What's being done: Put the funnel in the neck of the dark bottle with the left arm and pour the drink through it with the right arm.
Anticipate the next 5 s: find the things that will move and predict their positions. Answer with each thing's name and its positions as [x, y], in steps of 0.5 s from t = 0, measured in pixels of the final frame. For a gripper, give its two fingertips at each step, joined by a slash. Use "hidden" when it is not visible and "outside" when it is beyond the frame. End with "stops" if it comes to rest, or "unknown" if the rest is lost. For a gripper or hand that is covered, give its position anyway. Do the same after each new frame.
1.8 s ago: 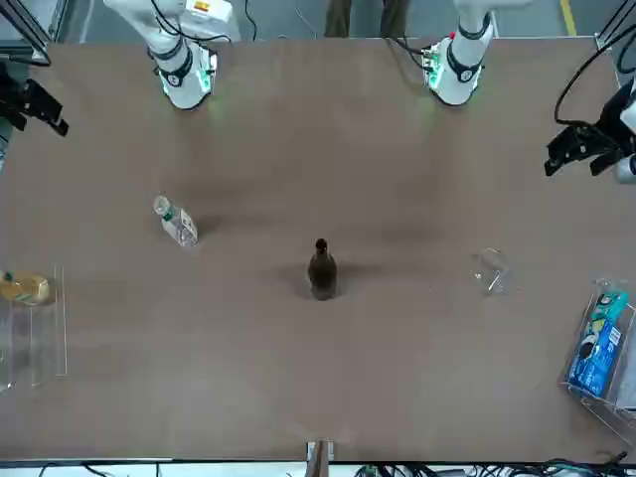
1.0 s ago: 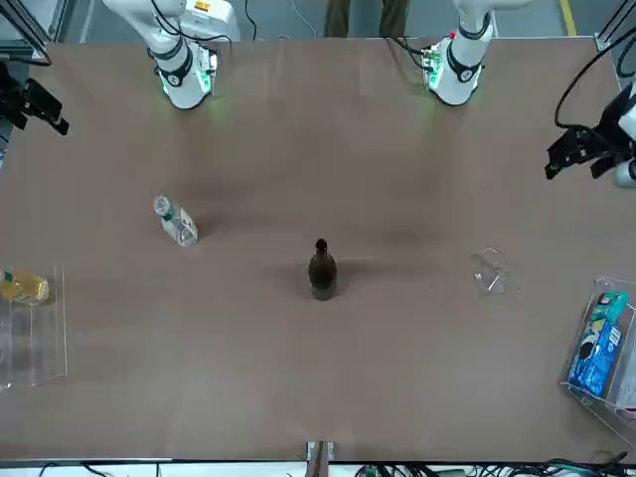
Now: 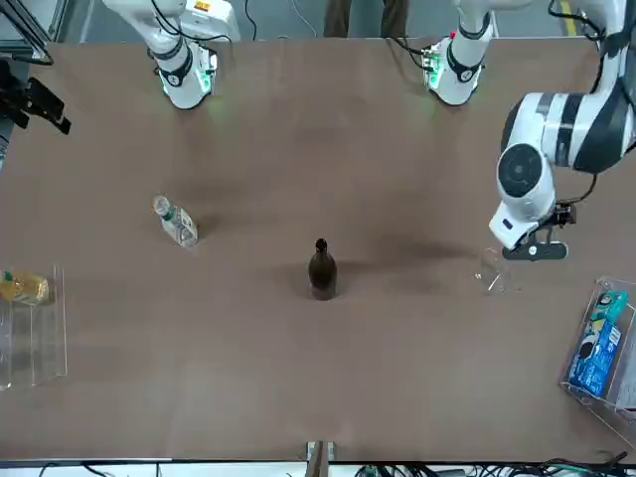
clear glass funnel: [491, 271] hidden hidden hidden hidden [472, 287] [401, 228] [348, 199] [329, 206] [328, 220] [328, 225]
left gripper: [68, 133]/[24, 127] [68, 133]/[24, 127] [69, 133]/[25, 127] [71, 134]/[26, 129] [71, 134]/[27, 129] [69, 136]/[25, 129] [66, 150]/[28, 158] [74, 163]/[47, 192] [94, 180]/[80, 220] [114, 192]/[108, 232] [132, 194]/[129, 232]
right gripper: [505, 248]/[537, 249] [495, 261]/[523, 263] [488, 271]/[512, 275] [492, 273]/[507, 276] [493, 277]/[501, 280] [482, 273]/[490, 279] [418, 228]/[424, 233] [368, 206]/[372, 211] [349, 214]/[354, 219] [349, 226]/[354, 230] [348, 232]/[353, 236]

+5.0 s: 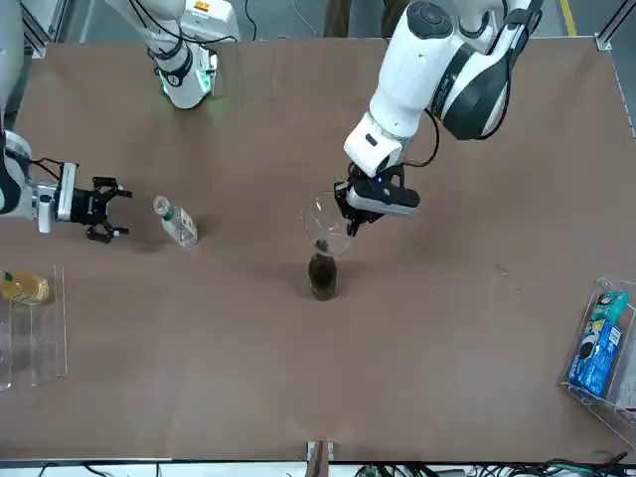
clear plastic drink bottle: [177, 223] [177, 223] [177, 223] [177, 223] [177, 223] [177, 223] [176, 223] [174, 223] [170, 224] [166, 224] [139, 218]
left gripper: [132, 194]/[129, 232] [148, 200]/[146, 237] [160, 205]/[159, 241] [166, 208]/[168, 242] [171, 210]/[174, 245] [175, 212]/[179, 245] [178, 215]/[183, 241] [177, 216]/[183, 239] [174, 216]/[179, 239] [171, 216]/[176, 239] [145, 203]/[144, 234]
right gripper: [348, 232]/[353, 236] [348, 233]/[353, 237] [348, 234]/[353, 237] [348, 234]/[353, 237] [345, 239]/[354, 242] [337, 236]/[363, 242] [349, 242]/[385, 245] [365, 242]/[397, 251] [371, 234]/[398, 255] [377, 225]/[400, 259] [378, 210]/[394, 253]

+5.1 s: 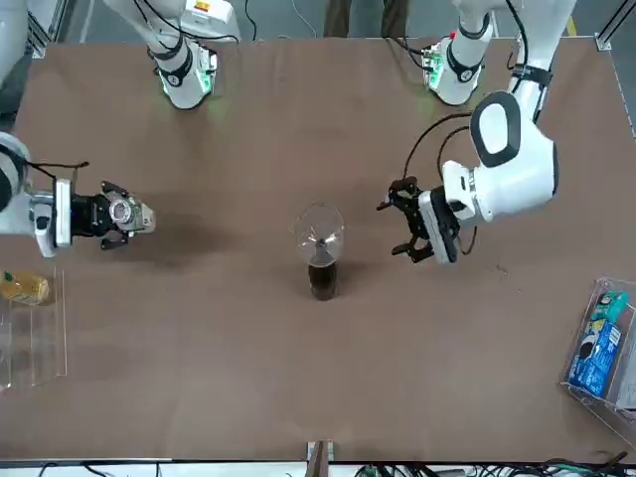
clear plastic drink bottle: [132, 216] [124, 210] [141, 198] [176, 178] [212, 159] [233, 152] [251, 144] [269, 135] [282, 148] [296, 161] [303, 156]
left gripper: [138, 200]/[136, 233] [130, 192]/[127, 227] [152, 183]/[143, 212] [188, 163]/[175, 187] [224, 144]/[209, 164] [245, 138]/[228, 153] [264, 130]/[246, 144] [283, 123]/[264, 135] [295, 135]/[275, 144] [308, 147]/[286, 153] [316, 143]/[294, 149]
right gripper: [378, 209]/[393, 253] [348, 208]/[348, 257] [339, 208]/[339, 260] [332, 209]/[332, 261] [327, 210]/[328, 262] [323, 212]/[324, 261] [320, 219]/[321, 257] [316, 227]/[318, 253] [315, 229]/[317, 253] stops

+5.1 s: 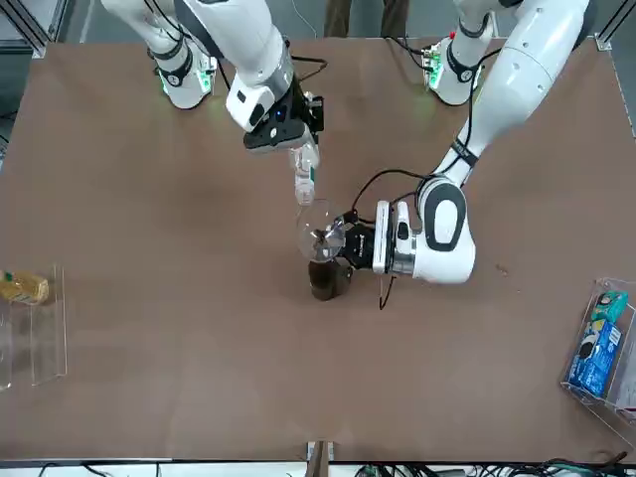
clear plastic drink bottle: [304, 154] [315, 149] [318, 145] [320, 145] [321, 151] [317, 157] [310, 161] [302, 165] [274, 208] [226, 249] [177, 258]
left gripper: [317, 141]/[295, 147] [326, 140]/[306, 145] [329, 136]/[309, 141] [332, 136]/[311, 141] [333, 142]/[313, 145] [330, 146]/[309, 149] [323, 148]/[301, 153] [316, 151]/[292, 156] [288, 192]/[264, 199] [240, 230]/[218, 243] [192, 239]/[169, 260]
right gripper: [314, 233]/[316, 253] [314, 233]/[316, 253] [314, 233]/[316, 253] [314, 233]/[316, 253] [315, 233]/[317, 253] [315, 233]/[317, 253] [316, 233]/[317, 253] [316, 233]/[317, 253] [317, 225]/[319, 261] [330, 224]/[328, 271] [377, 226]/[374, 276]

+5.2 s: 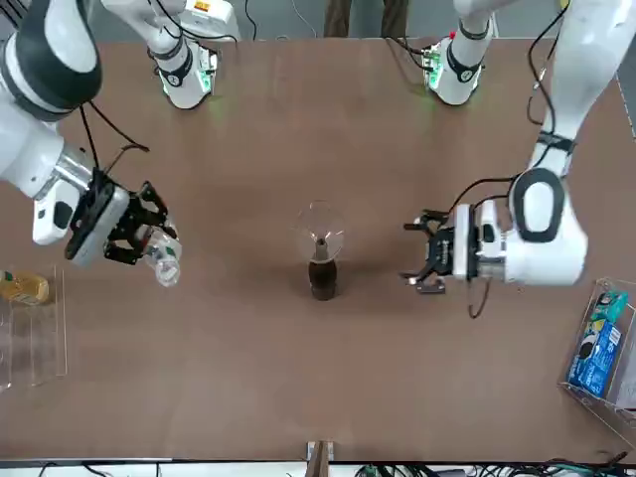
clear plastic drink bottle: [162, 252] [134, 244] [129, 232] [143, 235] [160, 229] [167, 225] stops
left gripper: [176, 236]/[152, 259] [141, 225]/[127, 256] [136, 215]/[127, 249] [148, 221]/[148, 250] [165, 221]/[168, 242] [172, 217]/[176, 239] [171, 217]/[174, 239] [170, 216]/[173, 240] [168, 214]/[170, 242] [164, 211]/[163, 245] [160, 207]/[156, 247]
right gripper: [403, 227]/[400, 275] [447, 222]/[457, 271] [478, 222]/[504, 248] [526, 189]/[567, 198] [533, 179]/[576, 184] [539, 175]/[583, 177] [537, 180]/[581, 183] [537, 181]/[581, 183] [537, 183]/[582, 184] [537, 186]/[582, 187] [537, 189]/[582, 190]

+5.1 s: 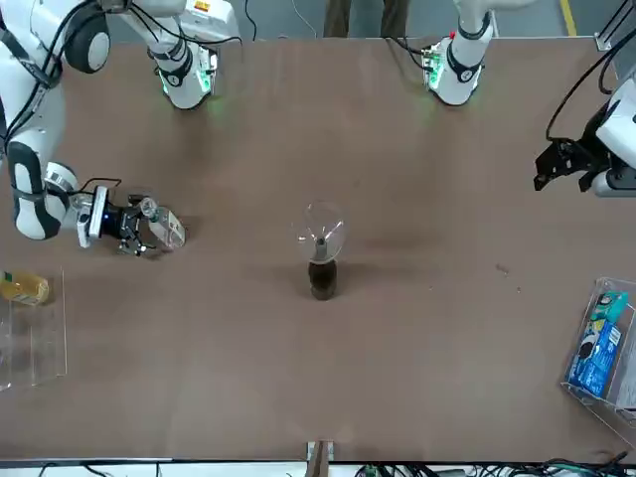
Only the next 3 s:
left gripper: [159, 207]/[155, 247] [138, 201]/[133, 242] [117, 196]/[111, 236] [94, 183]/[79, 218] [72, 171]/[47, 199] [67, 159]/[34, 171] [62, 147]/[22, 144]

